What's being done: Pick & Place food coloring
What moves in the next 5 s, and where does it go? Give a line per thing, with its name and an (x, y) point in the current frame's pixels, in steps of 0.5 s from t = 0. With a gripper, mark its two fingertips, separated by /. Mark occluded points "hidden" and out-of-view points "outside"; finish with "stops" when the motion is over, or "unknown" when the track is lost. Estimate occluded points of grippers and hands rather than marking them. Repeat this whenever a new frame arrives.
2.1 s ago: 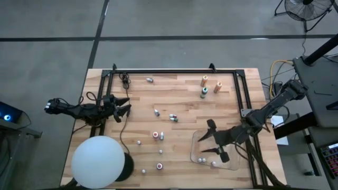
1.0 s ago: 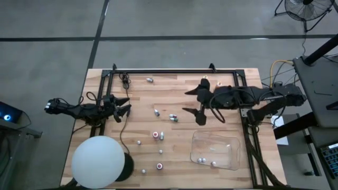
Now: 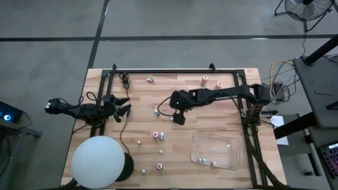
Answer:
right gripper: (176, 101)/(174, 112) (174, 105)/(172, 115) (174, 107)/(172, 115) (174, 109)/(173, 116) (174, 110)/(173, 117) (174, 112)/(173, 118) stops

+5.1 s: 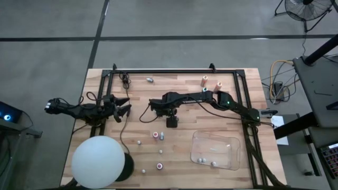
small red food coloring bottle: hidden hidden hidden hidden hidden hidden hidden (204, 118) (206, 128) (208, 139) (210, 147)
right gripper: (173, 114)/(173, 118) (174, 115)/(173, 118) (173, 114)/(173, 117) (172, 109)/(171, 113) (173, 101)/(173, 105) (185, 104)/(184, 108) (200, 109)/(199, 113) (202, 115)/(201, 119) (204, 126)/(205, 130) (206, 137)/(207, 142) (207, 145)/(209, 149)

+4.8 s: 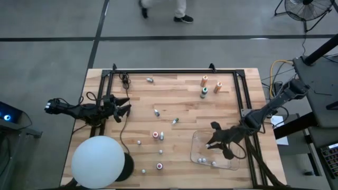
small red food coloring bottle: (209, 146) (211, 148) (211, 154) (210, 159) (209, 161) (210, 162) (208, 163) stops
right gripper: (206, 144)/(208, 148) (208, 146)/(210, 150) (207, 152)/(210, 156) (207, 158)/(210, 161) (206, 160)/(210, 162) (207, 161)/(211, 164) (206, 161)/(211, 164) (206, 161)/(211, 165) (204, 155)/(209, 159) (201, 148)/(208, 156) (199, 134)/(206, 144)

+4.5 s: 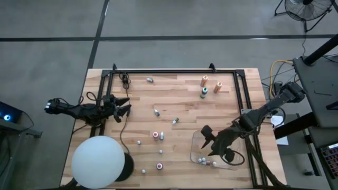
right gripper: (201, 148)/(208, 156) (199, 134)/(206, 144) (196, 119)/(203, 133) (188, 115)/(194, 128) (179, 111)/(184, 123) (171, 109)/(176, 120) (172, 112)/(177, 121) (172, 115)/(177, 122) (172, 117)/(177, 123) stops

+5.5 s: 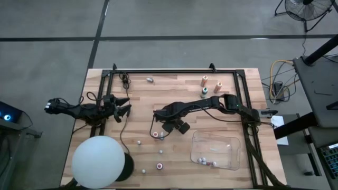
small green food coloring bottle: hidden hidden hidden hidden hidden hidden (211, 137) (211, 146) (212, 155) (209, 157) (207, 158)
right gripper: (174, 119)/(177, 122) (176, 119)/(179, 122) (179, 118)/(182, 121) (181, 117)/(184, 121) (192, 121)/(194, 125) (203, 125)/(204, 129) (208, 132)/(208, 136) (208, 145)/(210, 148) (209, 155)/(212, 158) (206, 157)/(210, 160) (203, 158)/(207, 161)

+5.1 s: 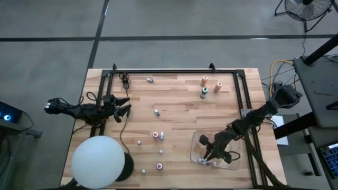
right gripper: (203, 158)/(207, 161) (204, 159)/(207, 161) (205, 158)/(208, 161) (205, 158)/(209, 161) (205, 158)/(209, 160) (205, 158)/(209, 160) (205, 158)/(209, 160) (204, 158)/(208, 161) (204, 158)/(208, 162) (204, 155)/(209, 159) (205, 144)/(210, 151)

